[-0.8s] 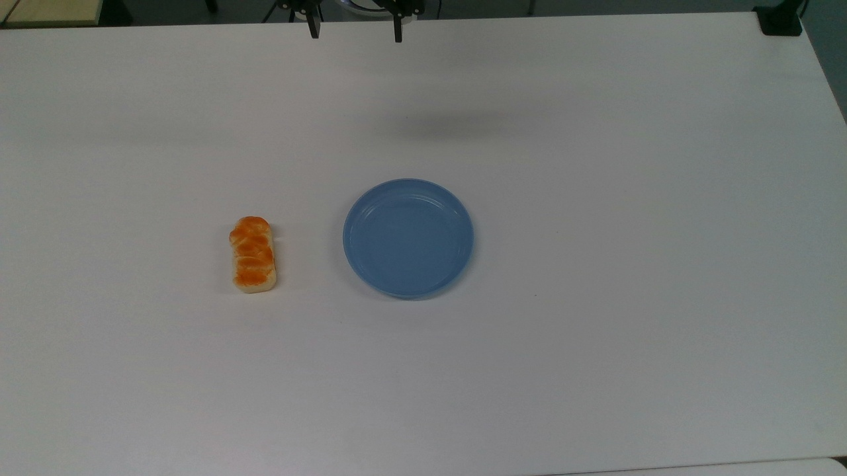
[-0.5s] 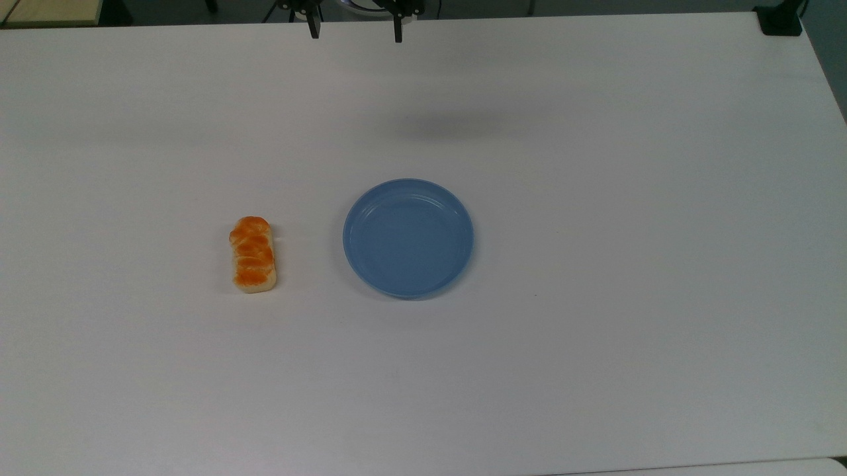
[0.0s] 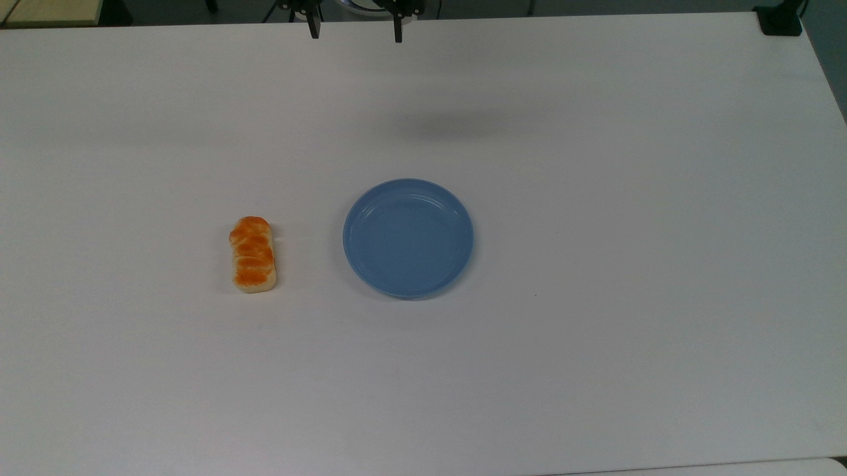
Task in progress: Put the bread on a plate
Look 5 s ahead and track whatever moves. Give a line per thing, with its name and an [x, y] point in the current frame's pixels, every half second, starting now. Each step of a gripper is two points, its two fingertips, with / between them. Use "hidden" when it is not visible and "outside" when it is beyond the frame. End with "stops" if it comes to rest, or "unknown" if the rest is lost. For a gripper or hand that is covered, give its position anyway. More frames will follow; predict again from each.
golden bread roll: [253, 254] [253, 254] [253, 254] [253, 254] [253, 254] [253, 254] [253, 254] [253, 254] [266, 257] [344, 246] [412, 238]
gripper: [320, 34]/[395, 38] [321, 35]/[395, 39] [301, 61]/[375, 61] [268, 125]/[337, 130] [253, 187]/[318, 192] [242, 230]/[303, 233] [218, 250]/[278, 250] [232, 263]/[279, 264] [247, 264]/[280, 267] [341, 237]/[376, 238] [394, 248]/[426, 251]

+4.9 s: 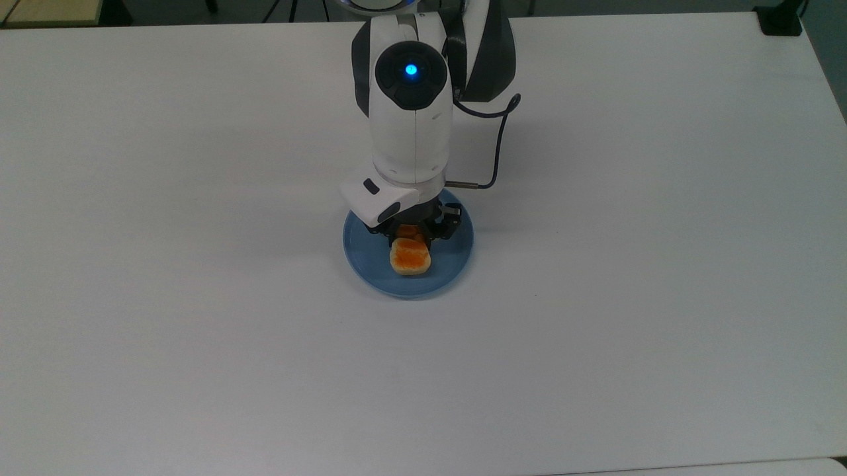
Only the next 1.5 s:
gripper: [394, 246]/[427, 249] [393, 250]/[429, 255] [392, 241]/[451, 246] [366, 139]/[435, 147]

